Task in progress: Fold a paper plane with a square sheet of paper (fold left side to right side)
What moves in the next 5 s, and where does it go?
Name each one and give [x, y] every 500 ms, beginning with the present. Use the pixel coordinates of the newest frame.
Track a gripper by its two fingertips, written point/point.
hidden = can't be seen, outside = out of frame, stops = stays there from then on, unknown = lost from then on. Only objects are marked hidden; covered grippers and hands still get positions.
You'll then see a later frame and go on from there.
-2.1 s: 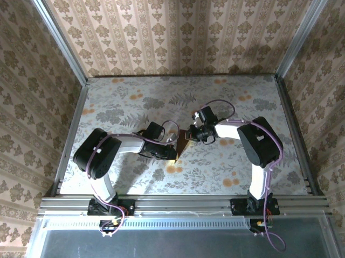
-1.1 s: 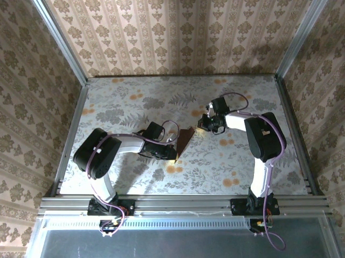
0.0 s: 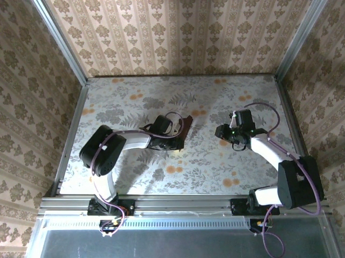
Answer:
robot's left gripper: [181, 147]/[184, 146] [172, 132]/[180, 134] [143, 129]/[161, 133] [132, 132]/[151, 135] [132, 133]/[151, 136] [132, 134]/[151, 136] [133, 135]/[151, 137] [134, 136]/[152, 138] [133, 136]/[152, 138] [131, 128]/[149, 131] [137, 113]/[154, 124]
robot's right gripper: [217, 132]/[223, 134] [218, 139]/[232, 142] [207, 137]/[226, 137] [184, 135]/[202, 131] [180, 130]/[197, 128] [176, 127]/[193, 125] [170, 127]/[184, 124] [174, 128]/[186, 125] [181, 126]/[181, 126] [195, 119]/[196, 119] [188, 128]/[188, 129]

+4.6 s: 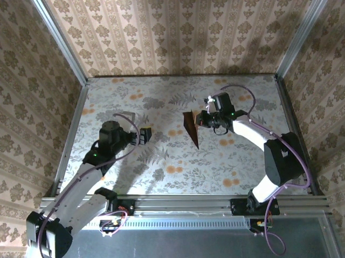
brown paper plane: [191, 127] [190, 131] [188, 135] [187, 139] [188, 139] [188, 139] [188, 139] [188, 139] [188, 138] [191, 134] [196, 133]
robot's left gripper: [131, 123]/[149, 128] [140, 113]/[156, 125] [142, 122]/[157, 134] stops
robot's right gripper: [196, 121]/[196, 121] [188, 130]/[188, 130] [189, 134]/[190, 134] [189, 134]/[193, 135] [192, 133]/[198, 135] [193, 139]/[198, 141] [191, 141]/[194, 143] [189, 143]/[192, 144] [187, 144]/[188, 144] [192, 138]/[193, 138] [197, 137]/[198, 137]

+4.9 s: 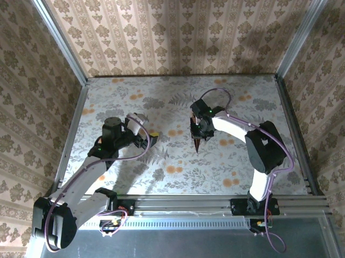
brown paper plane: [196, 132] [197, 135] [196, 135] [195, 136] [193, 137] [190, 137] [190, 137] [190, 137] [191, 137] [192, 136] [195, 120]
robot's right gripper: [196, 136]/[197, 136] [197, 140]/[200, 139] [197, 141]/[199, 141] [196, 141]/[197, 140] [195, 136]/[195, 136] [190, 141]/[192, 140] [189, 142]/[192, 141] [190, 141]/[193, 140] [191, 141]/[193, 140] [193, 141]/[194, 140] [196, 123]/[197, 123]

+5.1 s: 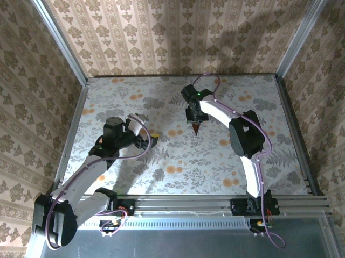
robot's left gripper: [144, 122]/[158, 135] [144, 122]/[158, 135] [144, 122]/[158, 135] [144, 122]/[158, 135] [144, 122]/[158, 135] [142, 121]/[156, 133] [134, 117]/[150, 128] [127, 119]/[145, 127] [123, 121]/[140, 128] [117, 122]/[136, 126] [103, 124]/[124, 125]
robot's right gripper: [196, 121]/[197, 121] [198, 124]/[200, 124] [196, 124]/[204, 124] [195, 125]/[204, 124] [195, 122]/[204, 122] [209, 122]/[224, 122] [241, 126]/[261, 131] [237, 120]/[256, 123] [233, 119]/[251, 120] stops

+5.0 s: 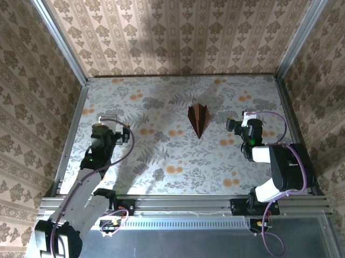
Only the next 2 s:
robot's left gripper: [103, 124]/[124, 125] [103, 130]/[123, 130] [107, 124]/[126, 125] [109, 126]/[128, 128] [100, 120]/[119, 119]

